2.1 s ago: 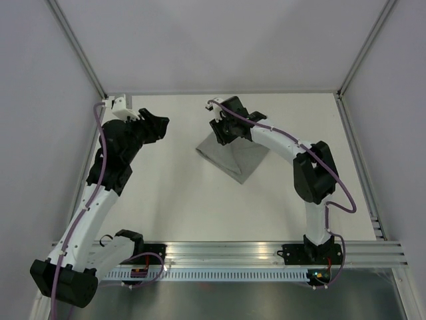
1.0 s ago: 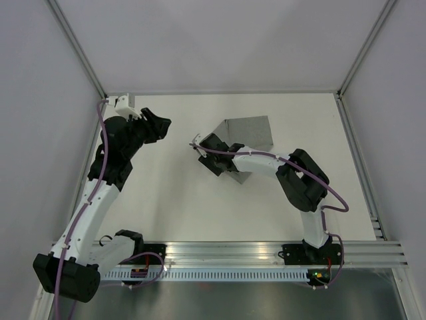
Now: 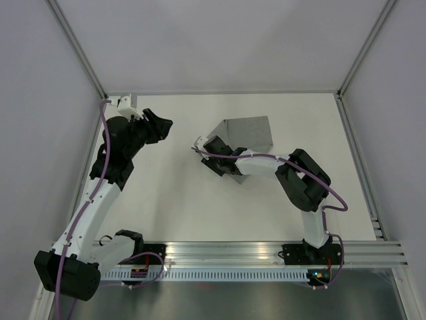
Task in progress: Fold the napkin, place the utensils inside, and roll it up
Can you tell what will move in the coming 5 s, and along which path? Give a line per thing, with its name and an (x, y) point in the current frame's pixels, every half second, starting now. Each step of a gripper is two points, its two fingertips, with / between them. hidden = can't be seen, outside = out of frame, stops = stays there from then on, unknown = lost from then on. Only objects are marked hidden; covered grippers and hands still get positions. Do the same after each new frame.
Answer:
grey cloth napkin: (239, 146) (239, 146) (238, 147) (240, 151) (245, 158) (251, 162) stops
robot's left gripper: (162, 123)/(171, 121) (163, 123)/(172, 121) (161, 125)/(169, 123) (178, 123)/(185, 123) (201, 127)/(208, 133) (221, 143)/(227, 152) (237, 172)/(239, 182) (236, 177)/(236, 187) (237, 174)/(237, 184) (239, 178)/(239, 182) (241, 180)/(240, 182)
robot's right gripper: (218, 168)/(223, 162) (221, 165)/(222, 163) (223, 167)/(224, 166) (231, 174)/(231, 173) (236, 180)/(237, 179) (239, 182)/(239, 182) (239, 182)/(240, 182) (240, 183)/(241, 183) (240, 183)/(241, 183) (241, 183)/(241, 183) (243, 179)/(246, 178)

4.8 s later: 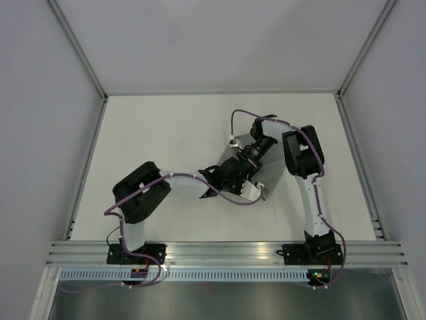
grey cloth napkin: (252, 164) (251, 164) (248, 164) (246, 165) (244, 166) (242, 167) (241, 167) (238, 167) (235, 165) stops
robot's left gripper: (240, 180)/(240, 182) (242, 187)/(242, 188) (243, 190)/(244, 191) (243, 189)/(243, 190) (242, 193)/(242, 193) (241, 195)/(242, 195) (241, 195)/(241, 195) (239, 194)/(239, 194) (236, 190)/(237, 191) (230, 175)/(232, 176) (199, 125)/(202, 125)
robot's right gripper: (242, 182)/(243, 182) (249, 156)/(254, 154) (287, 128)/(294, 127) (271, 154)/(276, 146) (248, 194)/(249, 184) (244, 198)/(244, 189) (244, 197)/(244, 188) (241, 194)/(241, 191) (239, 192)/(239, 190) stops

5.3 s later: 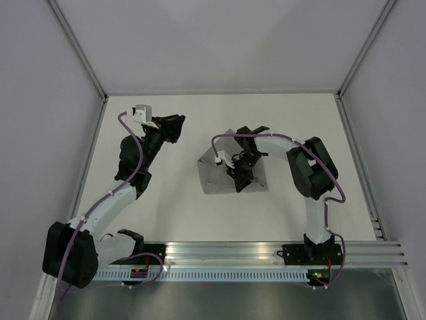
grey cloth napkin: (232, 166) (235, 169) (236, 171) (236, 171) (238, 171) (240, 171) (241, 171) (242, 169) (241, 171) (239, 170) (237, 171)
robot's left gripper: (179, 114)/(185, 115) (214, 139)/(221, 146) (233, 181)/(235, 190) (235, 191)/(236, 200) (237, 191)/(237, 196) (236, 190)/(237, 196) (238, 193)/(238, 196) stops
robot's right gripper: (237, 191)/(237, 190) (237, 196)/(237, 195) (237, 196)/(237, 195) (237, 195)/(237, 195) (239, 195)/(239, 195) (239, 195)/(240, 195) (240, 195)/(240, 194) (239, 175)/(241, 172) (265, 150)/(269, 146) (249, 190)/(251, 180) (242, 198)/(242, 187)

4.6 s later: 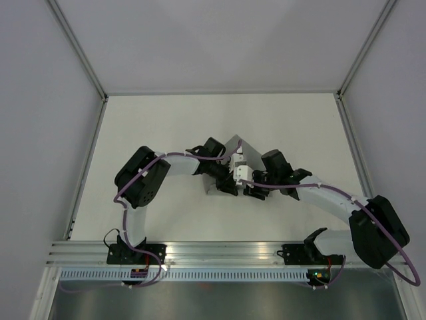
grey cloth napkin: (238, 170) (237, 171) (234, 171) (231, 170) (230, 169) (229, 165) (230, 166) (233, 171) (234, 172) (236, 173) (242, 173)
robot's left gripper: (237, 193)/(237, 195) (237, 194)/(237, 196) (236, 194)/(236, 195) (231, 189)/(233, 191) (226, 182)/(231, 187) (223, 179)/(229, 184) (218, 173)/(229, 184) (191, 155)/(209, 161) (188, 148)/(206, 157) (227, 171)/(238, 192) (233, 178)/(237, 199)
robot's right gripper: (247, 194)/(247, 184) (242, 198)/(241, 189) (241, 194)/(241, 193) (239, 191)/(239, 190) (238, 188)/(238, 188) (236, 185)/(236, 185) (237, 186)/(237, 186) (240, 192)/(240, 192) (240, 192)/(240, 192) (240, 193)/(240, 193) (245, 194)/(245, 194)

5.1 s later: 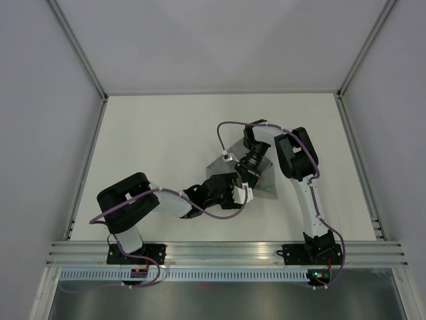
grey cloth napkin: (244, 173) (245, 173) (245, 174) (245, 174) (243, 178) (241, 179) (241, 179) (241, 183) (241, 187) stops
robot's left gripper: (234, 177)/(238, 196) (240, 188)/(241, 195) (243, 189)/(244, 193) (243, 193)/(244, 196) (242, 197)/(243, 199) (243, 198)/(244, 200) (243, 198)/(244, 200) (239, 194)/(242, 200) (214, 164)/(223, 169) (194, 146)/(206, 151) (217, 157)/(228, 168)
robot's right gripper: (247, 194)/(247, 194) (248, 193)/(249, 193) (250, 192)/(251, 192) (254, 159)/(256, 155) (268, 182)/(270, 172) (262, 204)/(261, 191) (257, 200)/(255, 191) (258, 199)/(257, 196) (262, 206)/(261, 204) (257, 207)/(257, 206) (256, 207)/(256, 206)

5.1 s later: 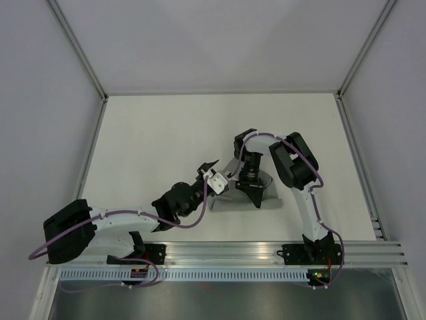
robot's left gripper: (221, 161)/(232, 173) (225, 174)/(236, 189) (234, 178)/(243, 194) (225, 184)/(236, 202) (241, 198)/(245, 217) (243, 197)/(246, 214) (245, 203)/(246, 207) (244, 200)/(245, 204) (240, 202)/(241, 205) (238, 201)/(238, 203) (237, 201)/(238, 202)
robot's right gripper: (256, 207)/(256, 206) (255, 208)/(255, 207) (255, 208)/(256, 207) (255, 207)/(255, 206) (255, 207)/(255, 206) (255, 207)/(255, 206) (255, 207)/(255, 206) (249, 194)/(250, 192) (262, 154)/(264, 150) (256, 194)/(256, 183) (245, 207)/(243, 195)

